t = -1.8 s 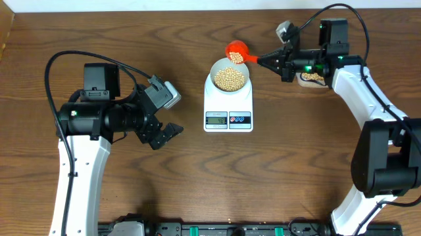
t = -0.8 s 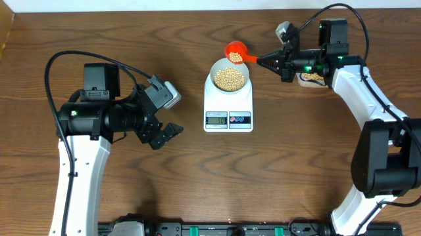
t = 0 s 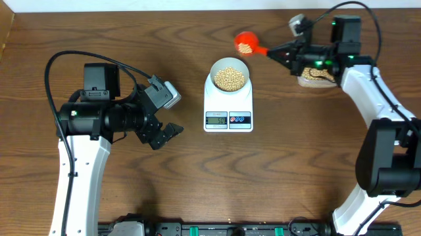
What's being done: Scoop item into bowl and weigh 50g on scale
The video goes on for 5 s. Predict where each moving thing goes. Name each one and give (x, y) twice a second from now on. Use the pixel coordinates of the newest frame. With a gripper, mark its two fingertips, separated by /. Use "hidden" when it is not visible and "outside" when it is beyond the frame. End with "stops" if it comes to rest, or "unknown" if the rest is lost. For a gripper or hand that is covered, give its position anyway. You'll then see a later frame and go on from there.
red measuring scoop: (257, 48) (308, 51) (343, 58) (345, 73) (334, 73) (340, 64) (354, 71) (370, 82) (386, 93) (363, 121) (337, 138)
robot's right gripper: (270, 52)/(270, 52) (327, 47)/(327, 47) (353, 72)/(353, 72) (354, 79)/(354, 79) (342, 78)/(342, 78) (347, 69)/(347, 69) (354, 57)/(354, 57) (380, 53)/(380, 53) (405, 95)/(405, 95) (359, 134)/(359, 134) (341, 143)/(341, 143)

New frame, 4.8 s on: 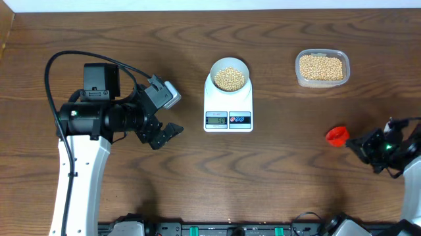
red measuring scoop: (343, 140) (329, 135) (327, 131) (328, 131) (331, 132) (335, 133) (351, 135) (371, 139) stops
robot's right gripper: (349, 142)/(349, 142) (335, 141)/(335, 141) (333, 139)/(335, 142) (332, 139)/(340, 148) (329, 131)/(351, 150) (336, 131)/(363, 146) (349, 111)/(378, 125) (332, 108)/(361, 117) (304, 103)/(333, 103) (318, 68)/(354, 59) (316, 69)/(352, 59)

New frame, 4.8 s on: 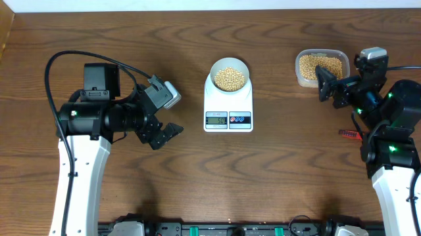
robot's right gripper: (317, 68)/(353, 58) (311, 80)/(345, 73) (306, 97)/(337, 92) (303, 101)/(335, 94) (298, 120)/(331, 108) (295, 121)/(327, 106) (289, 126)/(319, 107) (281, 138)/(312, 115) (282, 147)/(314, 124) (282, 148)/(315, 126) (281, 151)/(312, 129)

